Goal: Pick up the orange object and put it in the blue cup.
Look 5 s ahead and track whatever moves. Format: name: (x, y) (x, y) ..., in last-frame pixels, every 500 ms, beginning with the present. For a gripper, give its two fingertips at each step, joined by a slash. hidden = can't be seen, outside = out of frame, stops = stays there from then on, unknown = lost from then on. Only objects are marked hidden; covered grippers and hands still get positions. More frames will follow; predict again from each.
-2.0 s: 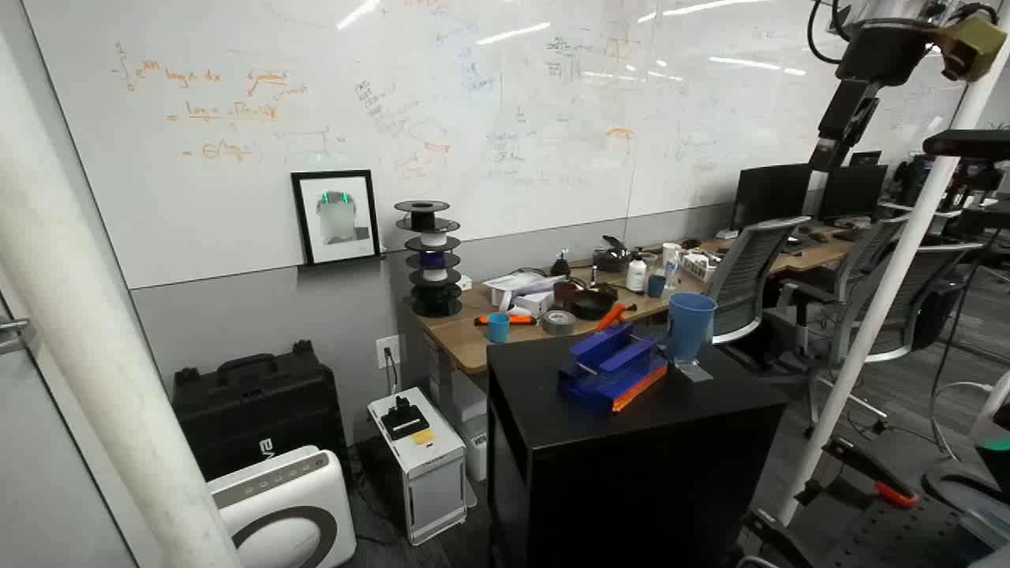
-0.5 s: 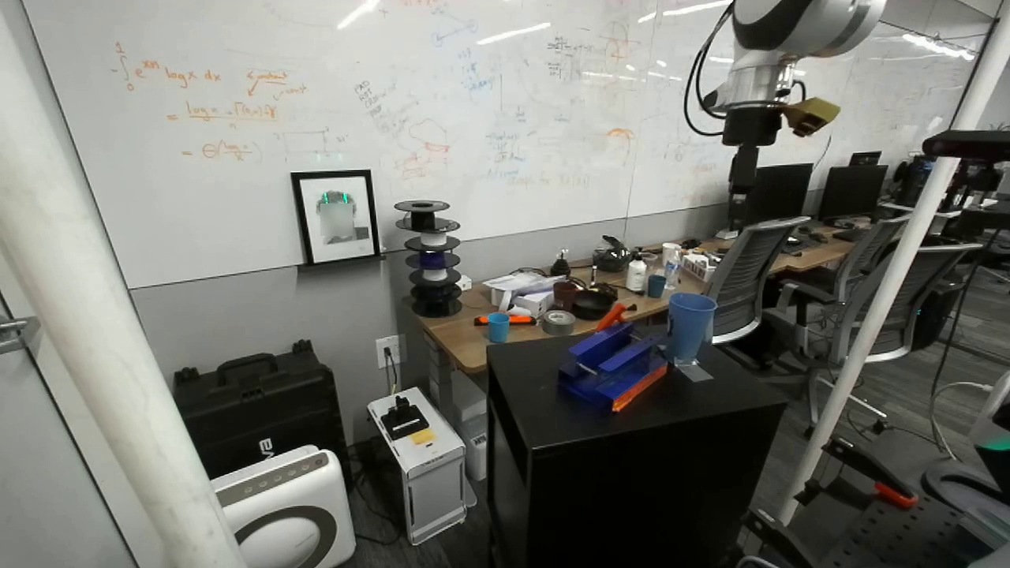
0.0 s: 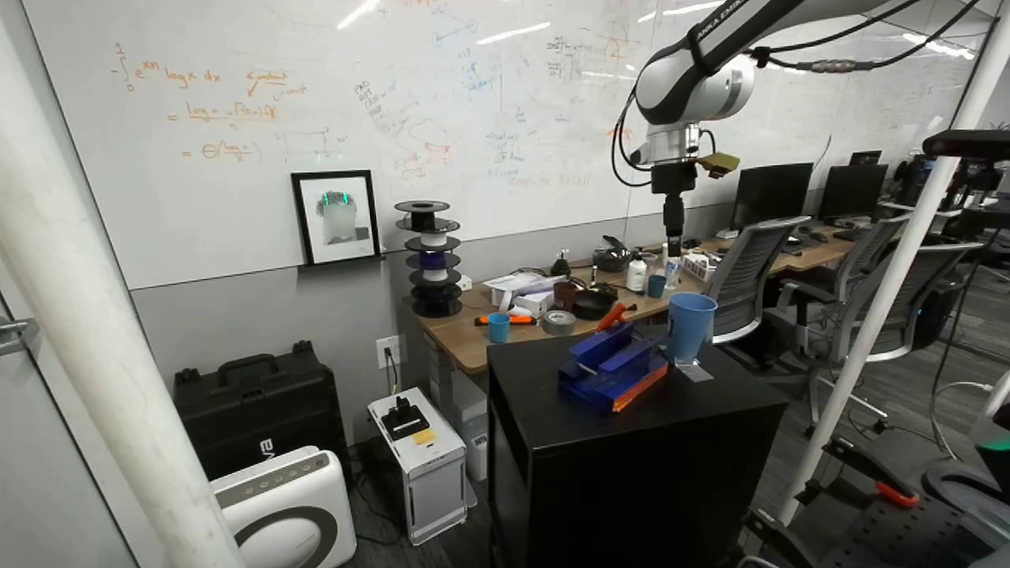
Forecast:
gripper: (676, 250)/(677, 257) (649, 274)/(655, 284) (635, 291)/(644, 303) (616, 301)/(626, 313) (619, 306)/(624, 314) (635, 306)/(637, 307) (639, 277)/(648, 284) (638, 280)/(650, 289) (602, 272)/(624, 285) (582, 291)/(607, 303) (591, 302)/(615, 313)

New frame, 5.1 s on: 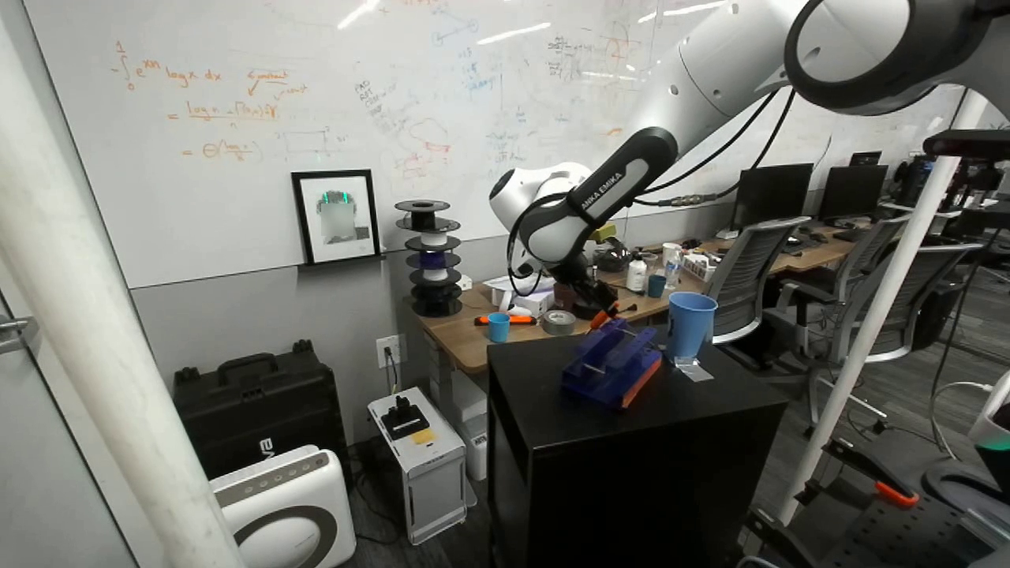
orange T-handle hex key: (609, 319) (603, 319) (593, 320) (579, 323) (571, 325) (570, 325) (563, 326) (562, 325) (563, 323) (561, 318) (551, 311)
dark blue tool holder: (612, 366) (610, 364) (604, 364) (594, 368) (588, 371) stops
gripper: (592, 302)/(614, 313) (601, 307)/(609, 312) (595, 310)/(600, 313) (575, 312)/(581, 316) (570, 314)/(576, 318) (568, 316)/(575, 319) (557, 316)/(565, 319) (557, 316)/(565, 319) (561, 312)/(569, 315) (558, 304)/(567, 308) (547, 296)/(556, 300)

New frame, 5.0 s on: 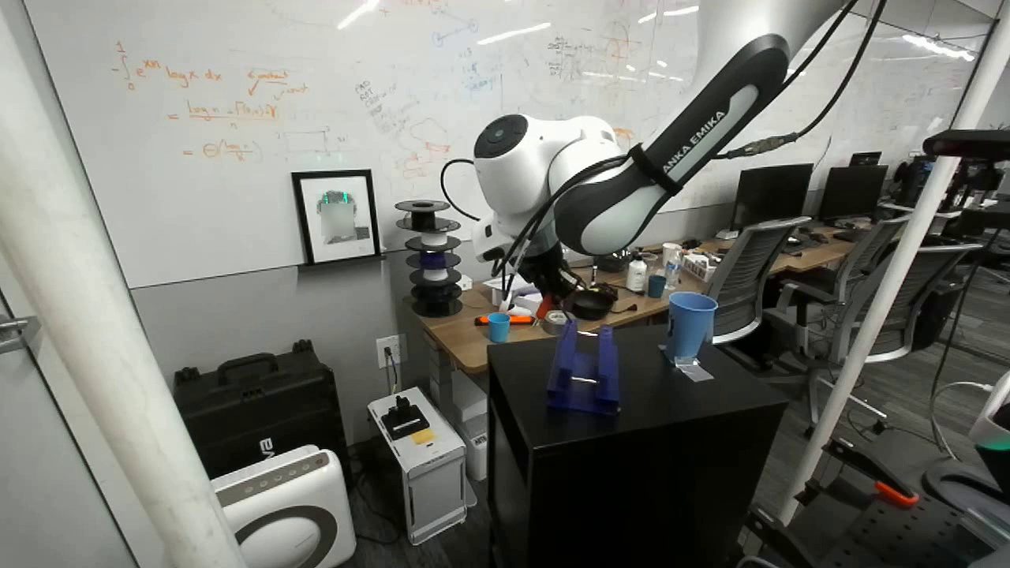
orange T-handle hex key: (551, 311) (541, 308) (535, 311) (537, 288) (562, 237) (606, 242) (647, 247) (670, 254) (686, 258) (679, 287) (679, 301)
gripper: (547, 296)/(556, 300) (536, 291)/(546, 295) (529, 296)/(539, 300) (532, 273)/(541, 279) (565, 224)/(571, 232) (624, 234)/(628, 242) (654, 239)/(657, 247) (679, 245)/(681, 253) (694, 247)/(697, 255) (684, 277)/(687, 285) (679, 280)/(684, 294)

